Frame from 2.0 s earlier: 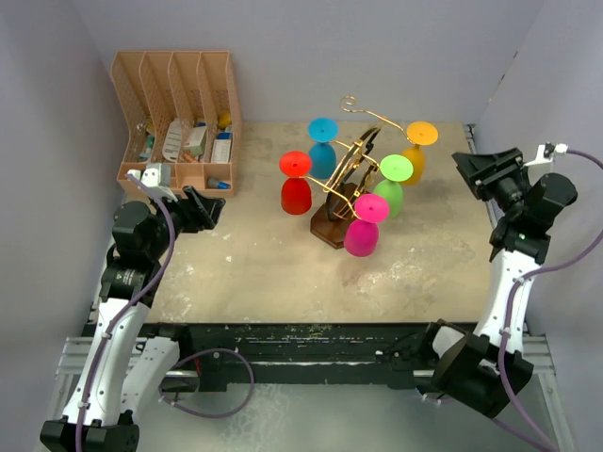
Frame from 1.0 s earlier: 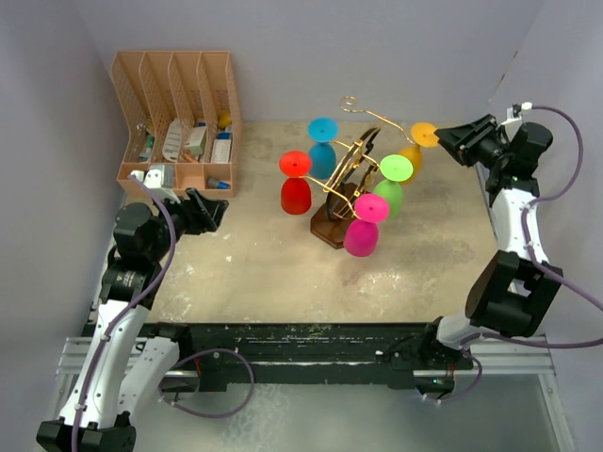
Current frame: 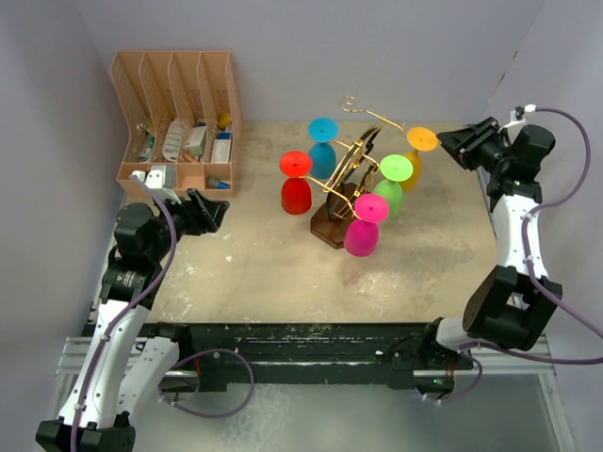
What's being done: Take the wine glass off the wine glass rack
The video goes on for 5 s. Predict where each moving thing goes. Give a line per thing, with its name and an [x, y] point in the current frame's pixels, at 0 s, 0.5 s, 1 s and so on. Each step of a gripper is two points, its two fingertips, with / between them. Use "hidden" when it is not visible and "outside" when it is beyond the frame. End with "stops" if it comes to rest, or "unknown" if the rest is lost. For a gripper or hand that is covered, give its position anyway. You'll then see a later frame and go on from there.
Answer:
yellow plastic wine glass: [414, 159] [414, 160] [415, 160] [417, 158] [419, 156] [423, 155] [421, 152] [411, 143] [393, 82] [319, 66] [277, 167]
robot's left gripper: [204, 201]/[226, 202] [204, 201]/[227, 202] [204, 201]/[227, 202] [205, 201]/[227, 202] [205, 201]/[227, 202] [204, 201]/[226, 202] [204, 201]/[226, 202] [204, 201]/[227, 202] [202, 201]/[225, 201] [169, 207]/[194, 205] [123, 240]/[146, 235]
robot's right gripper: [440, 135]/[444, 142] [438, 144]/[441, 151] [429, 144]/[432, 149] [428, 143]/[428, 143] [430, 142]/[430, 142] [435, 141]/[435, 141] [434, 138]/[434, 138] [424, 131]/[424, 131] [420, 85]/[420, 85] [302, 77]/[302, 77] [261, 215]/[261, 215]

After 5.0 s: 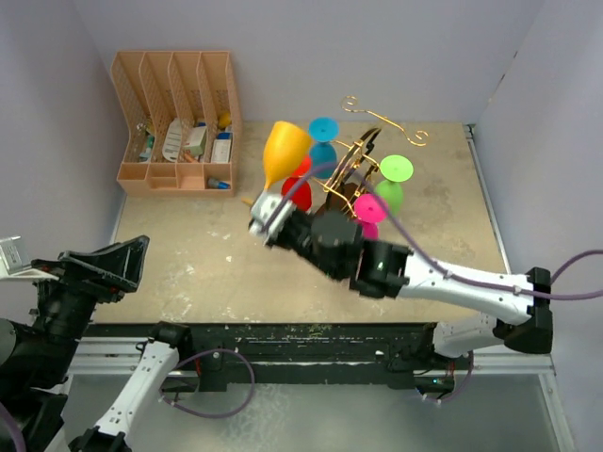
yellow plastic wine glass: [279, 163] [257, 223] [257, 229] [244, 241] [228, 252] [225, 253] [223, 253] [220, 253] [223, 232] [228, 218] [228, 208]
robot's left gripper: [121, 239]/[144, 233] [156, 228]/[181, 221] [174, 220]/[198, 217] [189, 211]/[210, 210] [196, 227]/[213, 227] [186, 244]/[206, 243] [190, 250]/[207, 249] [193, 245]/[193, 245] [197, 225]/[197, 225] [204, 208]/[204, 208] [211, 197]/[211, 197]
robot's right gripper: [262, 205]/[262, 205] [244, 273]/[244, 273] [250, 274]/[250, 274] [245, 279]/[245, 279] [234, 295]/[234, 295] [238, 284]/[238, 284] [238, 284]/[238, 284] [240, 283]/[239, 283] [246, 287]/[245, 285] [312, 222]/[324, 214] [339, 127]/[362, 116]

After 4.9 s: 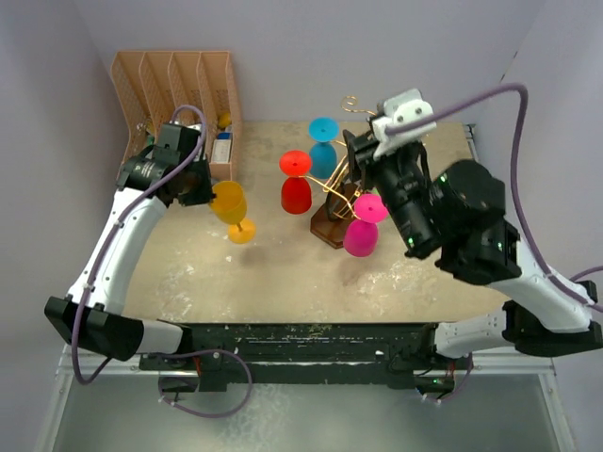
yellow plastic wine glass: [232, 209] [212, 203] [193, 196] [189, 193] stops
robot's left gripper: [211, 199]/[211, 199] [197, 192]/[197, 192] [174, 190]/[174, 190] [169, 187]/[169, 187] [156, 193]/[181, 184] [144, 188]/[172, 176] [189, 222]/[206, 220] [195, 224]/[213, 224] stops
robot's right gripper: [344, 129]/[366, 119] [347, 135]/[367, 126] [355, 139]/[374, 131] [365, 141]/[384, 134] [363, 140]/[382, 134] [356, 139]/[374, 132] [413, 123]/[416, 125] [410, 163]/[415, 171] [406, 164]/[410, 170] [403, 164]/[406, 169] [403, 159]/[407, 163]

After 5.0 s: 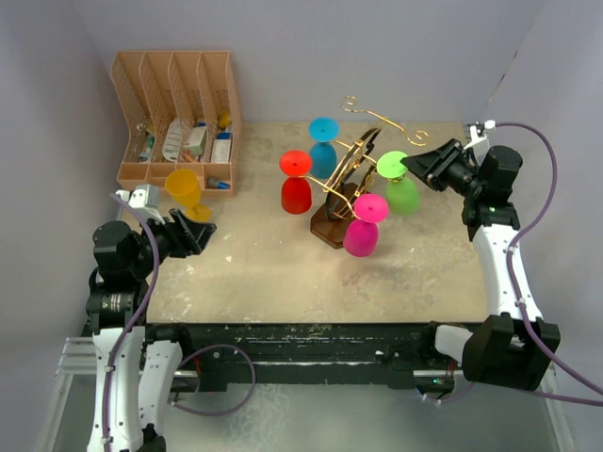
green plastic wine glass: [399, 184] [398, 184] [397, 180] [397, 186] [392, 184] [387, 164] [370, 127] [348, 149] [327, 203] [296, 234] [268, 251]
robot's left gripper: [196, 224]/[214, 224] [196, 224]/[214, 224] [196, 224]/[214, 224] [196, 224]/[214, 224] [196, 223]/[214, 223] [196, 223]/[214, 223] [196, 223]/[214, 223] [196, 220]/[213, 217] [191, 201]/[208, 194] [215, 218]/[225, 209] [218, 220]/[228, 212]
robot's right gripper: [403, 159]/[406, 163] [400, 161]/[402, 164] [400, 163]/[400, 163] [404, 168]/[404, 168] [398, 167]/[398, 167] [396, 151]/[396, 151] [402, 116]/[402, 116] [344, 174]/[344, 174] [298, 267]/[298, 267] [286, 278]/[286, 278] [273, 288]/[273, 288]

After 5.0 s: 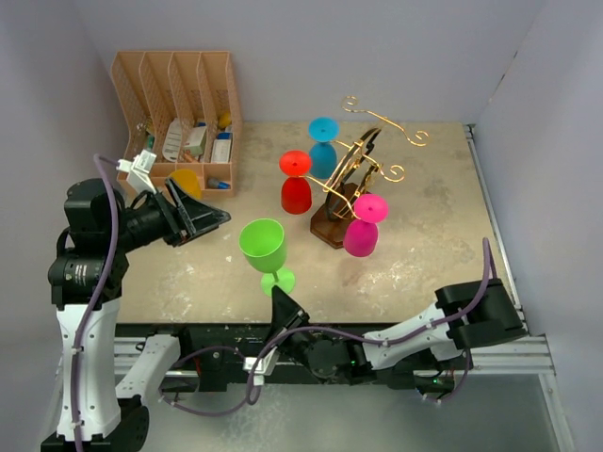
green plastic wine glass: [267, 252] [257, 258] [252, 259] [245, 261] [246, 245] [246, 226] [234, 202] [232, 190] [227, 187] stops
robot's left gripper: [218, 220]/[229, 213] [219, 237]/[231, 231] [221, 243]/[233, 239] [226, 240]/[226, 240] [225, 235]/[225, 235] [222, 211]/[222, 211] [212, 189]/[212, 189] [212, 175]/[212, 175] [208, 171]/[208, 171] [208, 172]/[208, 172] [203, 175]/[214, 175]
robot's right gripper: [272, 288]/[272, 288] [265, 291]/[265, 291] [261, 291]/[261, 291] [259, 294]/[259, 294] [269, 289]/[267, 287] [276, 297]/[274, 290] [290, 226]/[303, 211] [296, 227]/[309, 212] [300, 227]/[313, 212] stops

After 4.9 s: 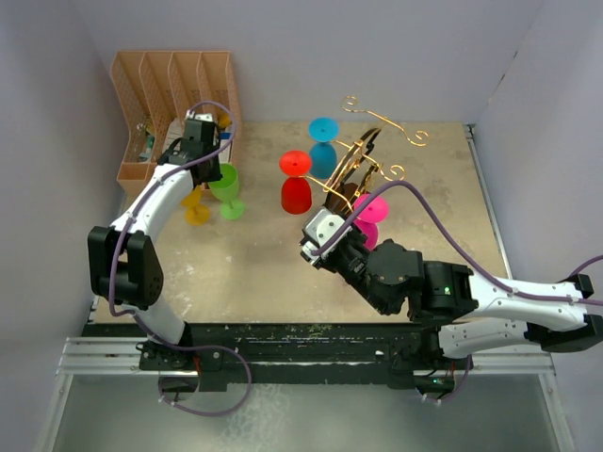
robot's left gripper: [204, 175]/[213, 175] [191, 166]/[210, 165] [204, 165]/[221, 165] [225, 214]/[239, 217] [226, 217]/[240, 220] stops
robot's right gripper: [304, 226]/[317, 211] [304, 224]/[318, 209] [318, 193]/[334, 181] [384, 146]/[393, 147] [384, 192]/[391, 195] [389, 204]/[396, 209] [382, 211]/[388, 215] [378, 207]/[383, 210] [376, 202]/[380, 205] [375, 200]/[378, 202] [372, 199]/[375, 201]

